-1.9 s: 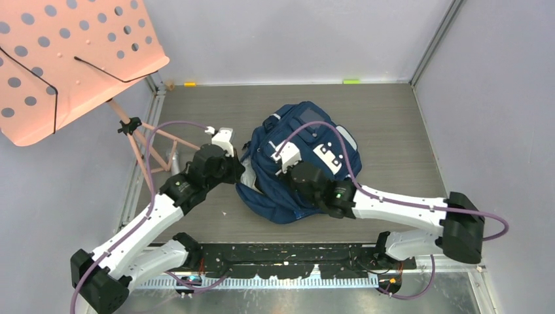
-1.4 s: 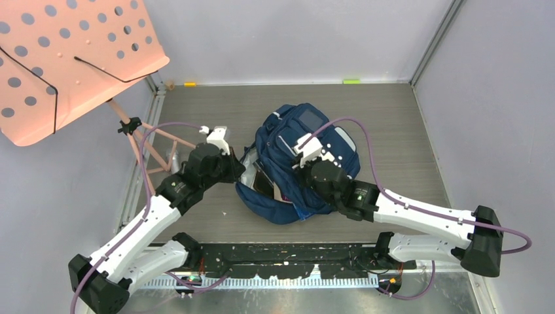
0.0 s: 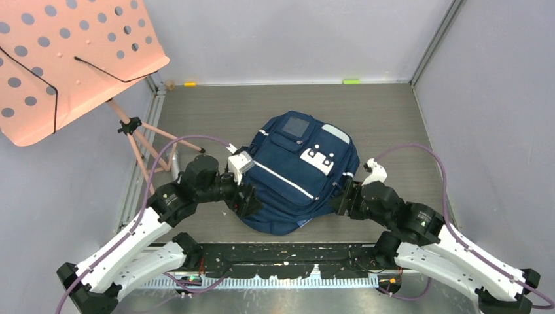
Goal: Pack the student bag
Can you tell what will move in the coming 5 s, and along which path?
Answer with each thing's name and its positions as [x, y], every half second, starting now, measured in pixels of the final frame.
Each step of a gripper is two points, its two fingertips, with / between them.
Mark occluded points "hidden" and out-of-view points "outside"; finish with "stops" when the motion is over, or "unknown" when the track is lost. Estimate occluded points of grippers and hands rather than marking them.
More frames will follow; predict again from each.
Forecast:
navy blue backpack: [297, 172] [297, 172] [296, 169] [296, 165] [295, 165] [294, 165] [291, 165] [291, 164] stops
robot's left gripper: [251, 189]/[264, 205] [273, 201]/[279, 224] [275, 193]/[281, 219] [277, 192]/[281, 204] [276, 190]/[277, 191] [274, 185]/[274, 186] [268, 181]/[268, 181] [267, 179]/[268, 180] [269, 182]/[269, 182] [271, 184]/[272, 185] [270, 189]/[270, 190]
robot's right gripper: [329, 203]/[343, 205] [312, 224]/[320, 226] [296, 210]/[300, 211] [302, 202]/[311, 203] [325, 181]/[341, 184] [315, 192]/[329, 188] [318, 187]/[326, 185] [317, 182]/[328, 180] [314, 177]/[323, 174] [317, 174]/[318, 174] [316, 190]/[317, 189]

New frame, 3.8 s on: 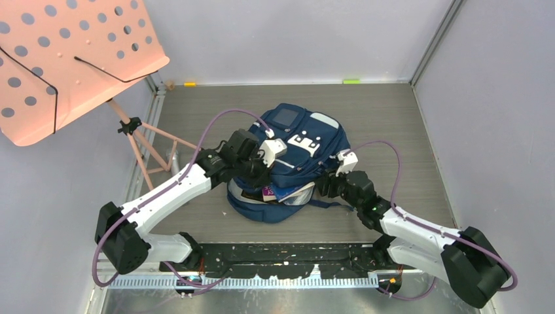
robot's left gripper: [268, 181]/[269, 181] [271, 183]/[271, 184] [270, 188]/[271, 189] [270, 190]/[270, 191] [268, 192]/[269, 193] [268, 194]/[270, 197] [239, 177]/[262, 184] [221, 178]/[239, 173] [228, 183]/[234, 181] [228, 187]/[229, 187] [232, 189]/[232, 189]
robot's right gripper: [315, 180]/[325, 177] [317, 173]/[318, 173] [317, 184]/[318, 183] [306, 199]/[309, 198] [294, 209]/[297, 208] [284, 209]/[288, 207] [288, 203]/[291, 202] [298, 200]/[301, 199] [298, 205]/[300, 204] [290, 212]/[293, 211] [272, 216]/[274, 215]

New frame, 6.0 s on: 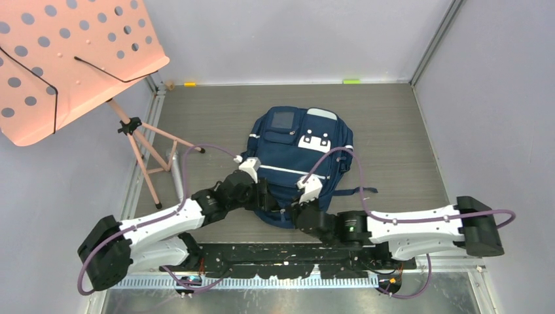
navy blue backpack: [298, 166] [300, 166] [301, 166] [301, 163] [296, 155] stops
robot's left gripper: [263, 199]/[275, 200] [237, 169]/[252, 168] [257, 170]/[268, 170] [269, 177]/[278, 179] [291, 182]/[301, 185] [288, 177]/[307, 186] [277, 166]/[292, 185] [294, 161]/[305, 185] [297, 165]/[306, 186] [302, 172]/[302, 173] [300, 174]/[300, 175]
robot's right gripper: [287, 207]/[290, 205] [298, 205]/[302, 204] [297, 205]/[317, 200] [322, 194]/[338, 197] [340, 159]/[342, 159] [331, 162]/[347, 164] [327, 192]/[340, 194] [329, 191]/[341, 193] [332, 187]/[341, 189] [334, 188]/[337, 189] [326, 199]/[329, 199]

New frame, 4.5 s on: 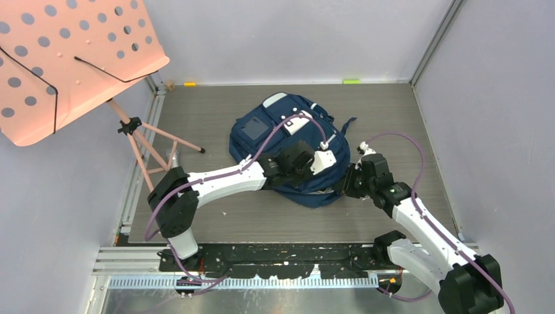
navy blue backpack: [291, 150] [292, 153] [293, 154] [294, 152] [299, 148] stops
robot's left gripper: [302, 172]/[302, 173] [300, 174]/[300, 175] [300, 174]/[300, 175] [301, 174]/[301, 174] [306, 170]/[306, 171] [321, 154]/[331, 164] [265, 151]/[287, 161] [246, 164]/[265, 160] [251, 163]/[263, 158] [258, 162]/[259, 162] [258, 166]/[259, 166]
robot's right gripper: [334, 188]/[337, 189] [326, 199]/[329, 200] [310, 206]/[313, 207] [287, 206]/[289, 206] [285, 197]/[288, 197] [306, 188]/[309, 188] [310, 193]/[311, 192] [309, 194]/[311, 194] [309, 194]/[311, 193] [305, 195]/[306, 195] [284, 196]/[285, 196]

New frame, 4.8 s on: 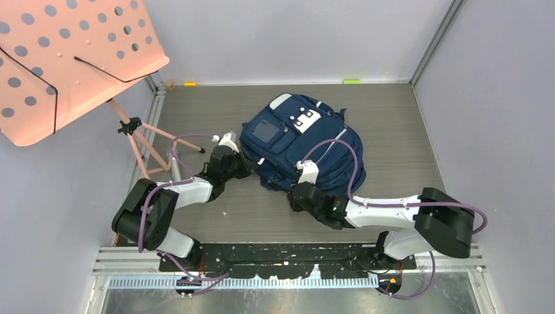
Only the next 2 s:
robot's left gripper: [258, 165]/[258, 165] [260, 171]/[260, 170] [254, 171]/[255, 171] [234, 168]/[255, 166] [187, 156]/[213, 151]
robot's right gripper: [289, 196]/[290, 196] [274, 192]/[276, 192] [268, 194]/[270, 193] [264, 178]/[283, 169] [347, 142]/[373, 147]

